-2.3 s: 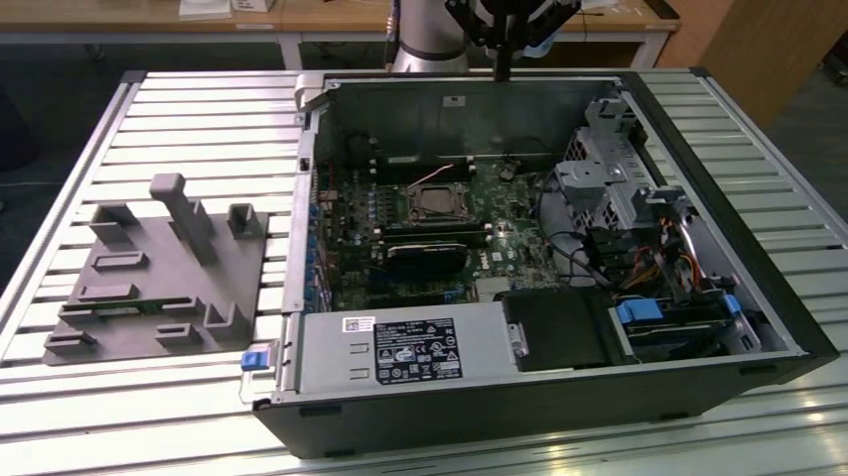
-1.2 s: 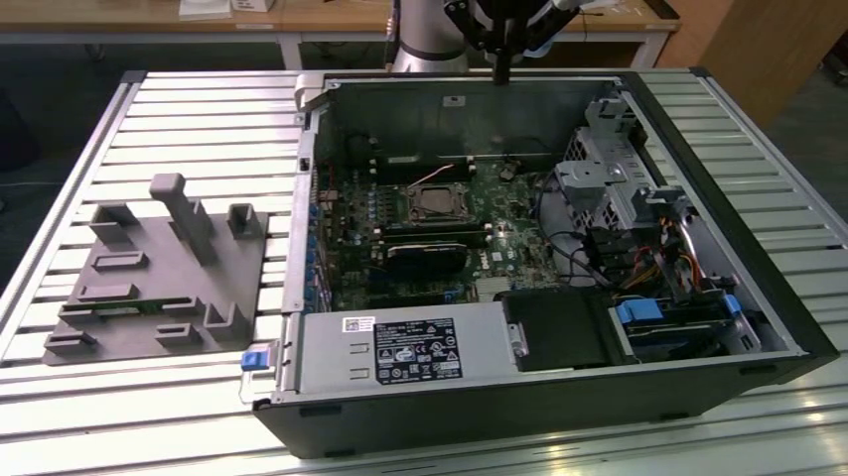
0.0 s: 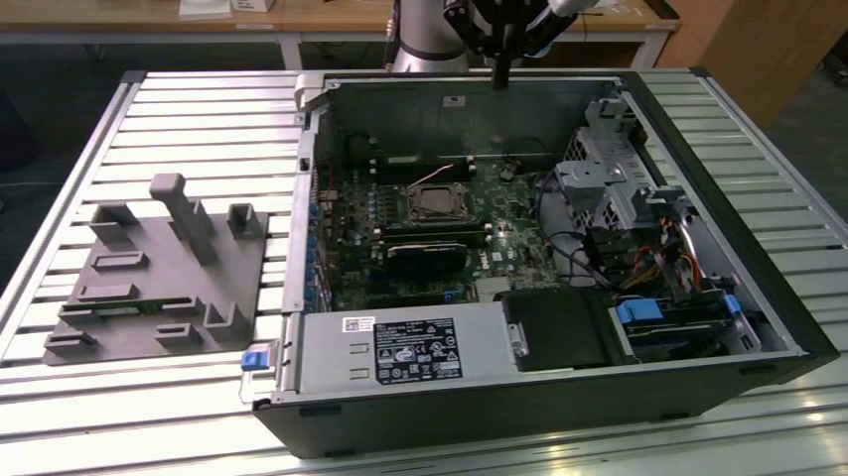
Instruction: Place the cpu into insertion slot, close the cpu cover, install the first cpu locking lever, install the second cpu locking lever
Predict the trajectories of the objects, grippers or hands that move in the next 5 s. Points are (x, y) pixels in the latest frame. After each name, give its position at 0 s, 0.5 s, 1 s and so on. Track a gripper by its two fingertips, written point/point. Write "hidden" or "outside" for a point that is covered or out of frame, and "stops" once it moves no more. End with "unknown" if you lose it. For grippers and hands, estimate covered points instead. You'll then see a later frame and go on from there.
gripper: (499, 98)/(499, 98) (499, 99)/(498, 99) (496, 103)/(495, 103) (489, 107)/(489, 107) (486, 111)/(485, 111) (482, 115)/(481, 115) (477, 121)/(476, 121) (470, 121)/(470, 121) (467, 125)/(467, 125) (465, 131)/(465, 131) (463, 133)/(463, 133)

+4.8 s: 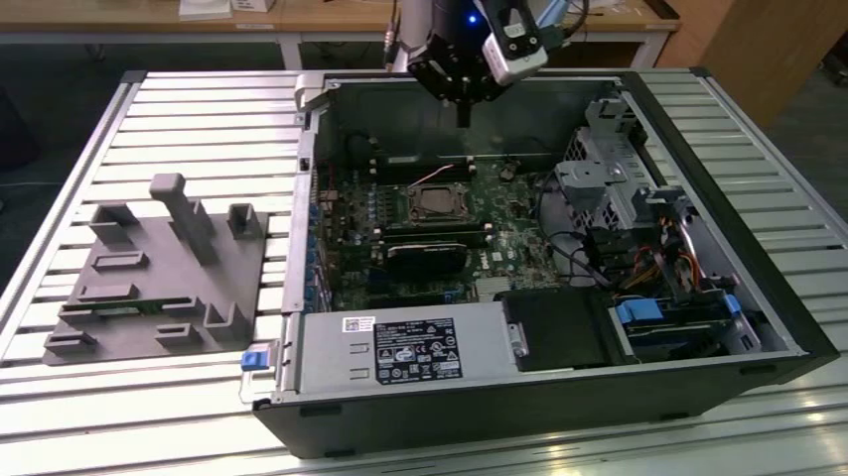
gripper: (464, 133)/(464, 133) (462, 132)/(462, 132) (461, 137)/(460, 137) (458, 138)/(458, 138) (456, 139)/(455, 139) (454, 142)/(454, 142) (453, 148)/(452, 148) (451, 152)/(451, 152) (450, 155)/(449, 155) (448, 159)/(447, 159) (446, 169)/(446, 169)

